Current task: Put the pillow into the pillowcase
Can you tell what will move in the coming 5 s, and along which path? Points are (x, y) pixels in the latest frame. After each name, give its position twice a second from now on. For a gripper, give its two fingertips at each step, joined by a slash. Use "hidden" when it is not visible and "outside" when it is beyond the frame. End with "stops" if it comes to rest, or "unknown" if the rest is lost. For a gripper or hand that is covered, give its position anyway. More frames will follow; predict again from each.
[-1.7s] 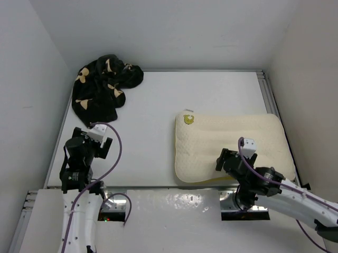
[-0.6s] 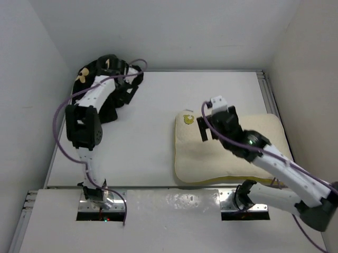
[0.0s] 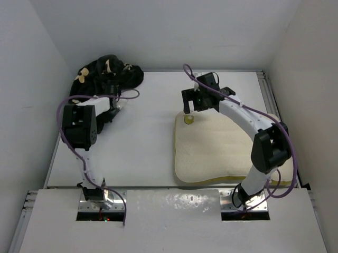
cream pillow: (233, 148) (233, 148) (233, 148) (233, 148) (233, 148) (233, 148) (234, 148) (236, 149) (243, 148) stops
black flower-patterned pillowcase: (101, 89) (101, 95) (101, 101) (101, 109) (108, 127) (114, 138) (115, 133) (119, 124) (118, 124) (118, 131) (121, 131)
left gripper: (111, 112)/(114, 114) (116, 103)/(119, 105) (122, 94)/(125, 96) (125, 94)/(128, 96) (118, 113)/(124, 115) (117, 114)/(125, 116) (118, 106)/(121, 106) (108, 84)/(111, 84) (130, 92)/(134, 91) (142, 108)/(145, 107) (137, 107)/(140, 106)
right gripper: (186, 113)/(199, 111) (188, 110)/(200, 108) (189, 106)/(202, 105) (190, 105)/(204, 105) (183, 112)/(196, 112) (162, 115)/(173, 114) (154, 114)/(162, 113) (171, 109)/(174, 111) (178, 103)/(180, 105) (173, 115)/(176, 117) (167, 112)/(177, 114)

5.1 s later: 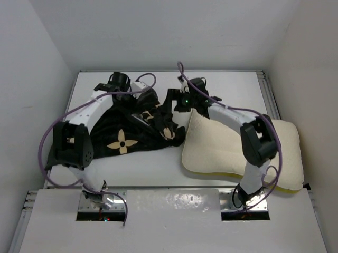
black flower-patterned pillowcase: (121, 130) (124, 129) (126, 128) (124, 126) (130, 111) (137, 101) (139, 104) stops
left gripper: (135, 105)/(138, 105) (128, 106)/(131, 106) (124, 107)/(127, 106) (117, 103)/(120, 102) (120, 91)/(124, 90) (131, 101)/(137, 98) (148, 108)/(157, 103) (162, 98)/(169, 96) (161, 99)/(164, 98) (156, 92)/(159, 92) (151, 84)/(154, 84)
right gripper: (164, 109)/(177, 111) (151, 109)/(162, 111) (141, 109)/(149, 111) (139, 104)/(143, 107) (158, 96)/(161, 98) (172, 95)/(174, 97) (171, 99)/(174, 100) (173, 99)/(176, 100) (175, 97)/(178, 100) (187, 101)/(197, 103) (207, 106)/(221, 104)

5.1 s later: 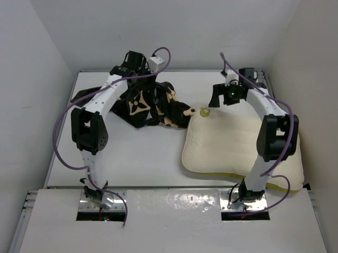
cream pillow: (243, 148) (243, 146) (233, 143) (222, 139) (210, 136) (203, 138) (201, 139) (200, 139) (199, 138) (200, 138) (204, 139)
black flower-patterned pillowcase: (139, 104) (139, 104) (137, 104) (134, 104) (132, 103) (130, 104) (130, 104) (129, 104) (127, 101) stops
left gripper: (149, 83)/(153, 83) (150, 83)/(154, 83) (154, 87)/(157, 87) (158, 91)/(161, 91) (162, 96)/(165, 95) (164, 97)/(167, 96) (165, 100)/(168, 98) (138, 99)/(147, 96) (134, 114)/(142, 111) (139, 115)/(143, 113) (141, 118)/(144, 116)
right gripper: (211, 106)/(226, 104) (208, 117)/(213, 118) (200, 113)/(203, 115) (191, 107)/(194, 110) (181, 101)/(185, 104) (174, 112)/(183, 112) (177, 108)/(189, 106) (172, 111)/(183, 108) (169, 105)/(176, 107) (174, 100)/(177, 104) (184, 99)/(187, 102)

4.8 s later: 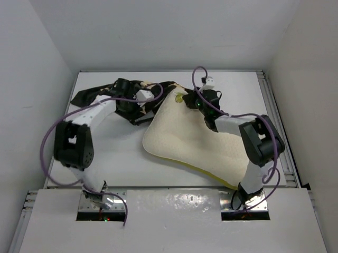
cream pillow: (203, 138) (205, 139) (206, 145) (209, 148) (204, 150) (200, 151) (198, 152) (195, 150) (192, 148) stops
black flower-patterned pillowcase: (127, 99) (122, 105) (130, 110) (133, 111) (132, 108) (130, 108) (129, 109) (128, 109) (126, 108) stops
left gripper: (140, 113)/(144, 111) (141, 128)/(146, 125) (150, 115)/(158, 111) (158, 111)/(163, 108) (157, 101)/(160, 100) (159, 103)/(162, 102) (161, 109)/(164, 108) (159, 110)/(162, 109) stops
right gripper: (183, 98)/(186, 101) (186, 101)/(188, 105) (191, 110)/(193, 113) (194, 114)/(197, 117) (181, 118)/(184, 120) (171, 117)/(174, 120) (172, 122)/(180, 122) (173, 125)/(185, 122) (167, 121)/(177, 117) (172, 114)/(177, 115) (171, 112)/(174, 115)

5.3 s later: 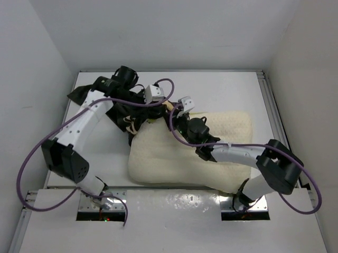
cream pillow: (191, 149) (188, 143) (188, 143) (188, 142) (186, 143) (187, 136) (188, 128) (186, 129) (184, 129) (184, 129) (180, 138)
left gripper: (157, 111)/(160, 110) (155, 118)/(166, 110) (131, 114)/(143, 108) (125, 139)/(133, 132) (129, 133)/(133, 130) (130, 127)/(133, 125) (132, 123)/(135, 121) (138, 120)/(142, 118) (147, 100)/(159, 95) (165, 89)/(170, 86) (167, 87)/(170, 86)
right gripper: (165, 115)/(168, 119) (169, 108)/(173, 110) (174, 117)/(185, 118) (161, 156)/(171, 163) (146, 157)/(154, 161) (150, 137)/(154, 141) (157, 123)/(161, 127) (154, 125)/(159, 130) (182, 110)/(194, 112) (184, 99)/(199, 101) (183, 110)/(188, 112)

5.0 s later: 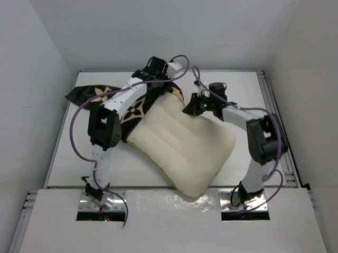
cream pillow: (180, 139) (181, 143) (183, 147) (184, 147) (178, 148) (173, 144) (175, 137) (187, 134) (187, 134) (187, 131) (186, 129)
black flower-patterned pillowcase: (127, 104) (133, 104) (137, 105) (139, 107) (138, 106) (138, 103) (144, 97) (158, 93) (157, 93) (161, 92) (163, 90)
left gripper: (167, 87)/(170, 86) (180, 98)/(183, 97) (183, 102)/(186, 101) (178, 100)/(182, 99) (179, 102)/(182, 101) (182, 107)/(185, 106) (183, 114)/(187, 112) (156, 107)/(169, 98) (139, 109)/(143, 107) (140, 108)/(143, 106) (140, 107)/(143, 105)
right gripper: (183, 111)/(187, 113) (188, 113)/(192, 116) (191, 121)/(203, 123) (200, 133)/(214, 135) (194, 137)/(198, 139) (189, 126)/(192, 129) (195, 125)/(198, 128) (203, 125)/(214, 131) (186, 124)/(197, 125) (169, 135)/(180, 133) (154, 136)/(165, 132)

